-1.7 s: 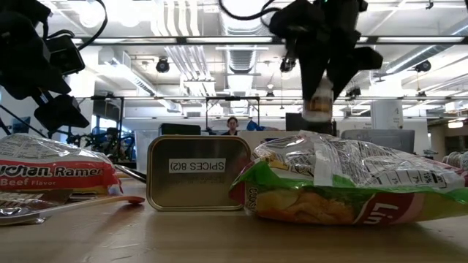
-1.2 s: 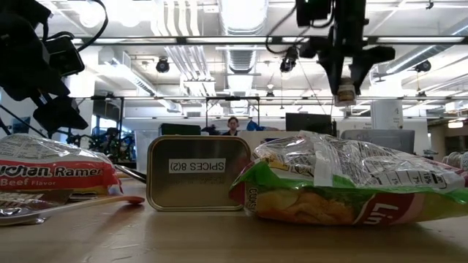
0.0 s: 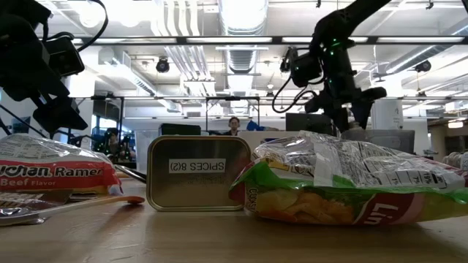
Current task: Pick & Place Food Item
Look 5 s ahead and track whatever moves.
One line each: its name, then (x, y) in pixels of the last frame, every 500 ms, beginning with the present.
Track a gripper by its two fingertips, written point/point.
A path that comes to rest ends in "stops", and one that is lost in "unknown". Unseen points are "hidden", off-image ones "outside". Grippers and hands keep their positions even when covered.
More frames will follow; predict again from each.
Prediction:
robot's right gripper: (348, 138)/(360, 135) (336, 154)/(350, 153) (323, 157)/(337, 157) (320, 157)/(337, 158) (317, 149)/(334, 152) (349, 124)/(367, 127) (380, 96)/(398, 102) outside outside outside outside

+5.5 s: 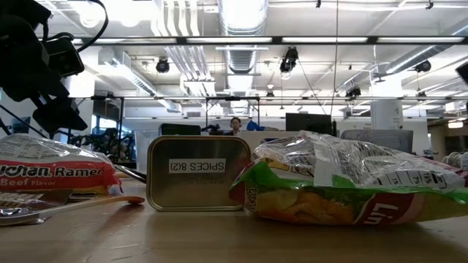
metal spoon: hidden hidden (404, 102) (346, 76) (287, 46) (229, 10) (204, 4) (198, 9) (192, 14) (189, 13) (189, 8)
robot's left gripper: (85, 127)/(66, 97) (85, 127)/(66, 97) (85, 128)/(66, 97) (85, 128)/(66, 97) (115, 103)/(107, 73) (137, 38)/outside (175, 27)/outside (204, 22)/outside outside outside outside
robot's right gripper: outside outside (422, 135)/(421, 134) (337, 74)/(337, 74) (295, 70)/(296, 70) (223, 13)/(223, 14) (191, 26)/(192, 27) (184, 10)/(185, 10) (185, 10)/(185, 10) (183, 3)/(183, 3) outside/(183, 7)

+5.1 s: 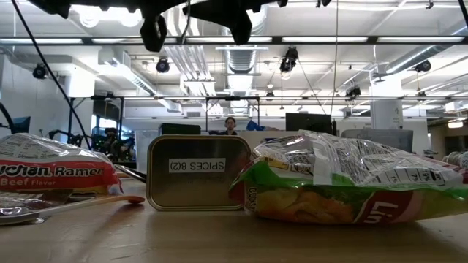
metal spoon: (189, 7) (177, 47) (166, 87) (172, 110) (181, 129) hidden hidden hidden hidden hidden hidden
robot's left gripper: outside (189, 73)/(189, 73) (171, 98)/(171, 98) (176, 108)/(176, 108) (174, 137)/(174, 137) (173, 154)/(173, 154) (171, 166)/(171, 166) (170, 166)/(170, 166) (166, 166)/(175, 165) (161, 138)/(171, 134) (125, 114)/(131, 108)
robot's right gripper: outside/(184, 11) (215, 38)/(228, 65) (268, 33)/(273, 56) (272, 31)/(276, 56) (285, 37)/(285, 60) stops

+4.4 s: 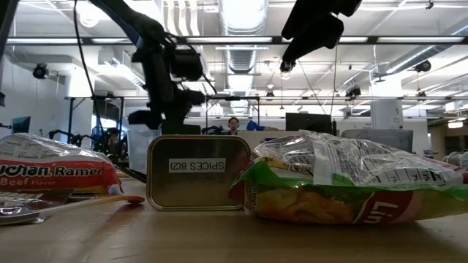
wooden-handled utensil: (95, 176) (95, 176) (95, 176) (95, 176) (95, 176) (95, 176) (95, 176) (95, 176) (95, 176) (94, 169) (91, 146)
robot's left gripper: (166, 145)/(177, 142) (132, 114)/(139, 108) (97, 140)/(99, 138) (86, 148)/(95, 146) (110, 141)/(103, 138) (96, 153)/(95, 150) (97, 169)/(93, 170) (96, 172)/(89, 173) (89, 181)/(86, 183) (77, 177)/(76, 177) (80, 150)/(78, 149)
robot's right gripper: (286, 39)/(286, 61) (286, 39)/(286, 61) (286, 39)/(286, 60) (285, 39)/(286, 61) (286, 40)/(285, 61) (286, 40)/(285, 61) (286, 40)/(285, 61) (286, 39)/(285, 60) (285, 39)/(285, 60) (285, 39)/(285, 60) (267, 51)/(280, 54)

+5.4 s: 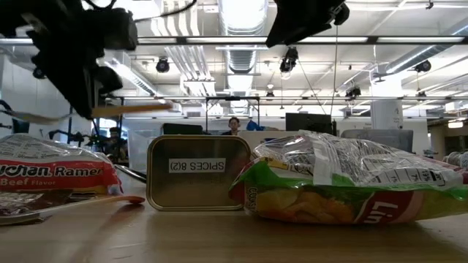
wooden-handled utensil: (91, 113) (112, 88) (113, 87) (111, 87) (108, 88) (118, 79) (128, 91) (144, 95) (154, 106) (158, 116) (166, 125)
robot's left gripper: (93, 116)/(91, 115) (108, 95)/(105, 94) (112, 96)/(109, 97) (116, 91)/(113, 92) (118, 91)/(116, 92) (126, 83)/(124, 84) (136, 93)/(134, 94) (151, 97)/(150, 97) (161, 111)/(159, 112) (164, 116)/(163, 116) (175, 127)/(174, 128)

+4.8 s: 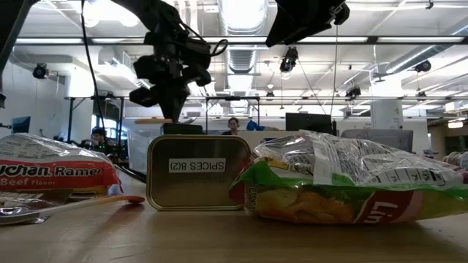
wooden-handled utensil: (164, 121) (169, 130) (168, 137) (166, 143) (165, 147) (166, 147) (167, 147) (167, 146) (161, 144) (158, 144) (162, 143)
robot's left gripper: (172, 122)/(171, 123) (174, 137)/(173, 138) (173, 146)/(172, 146) (170, 151)/(168, 152) (170, 150)/(168, 151) (172, 150)/(167, 151) (172, 150)/(167, 151) (173, 150)/(168, 151) (180, 151)/(162, 153) (182, 152)/(163, 155) (178, 152)/(162, 155)

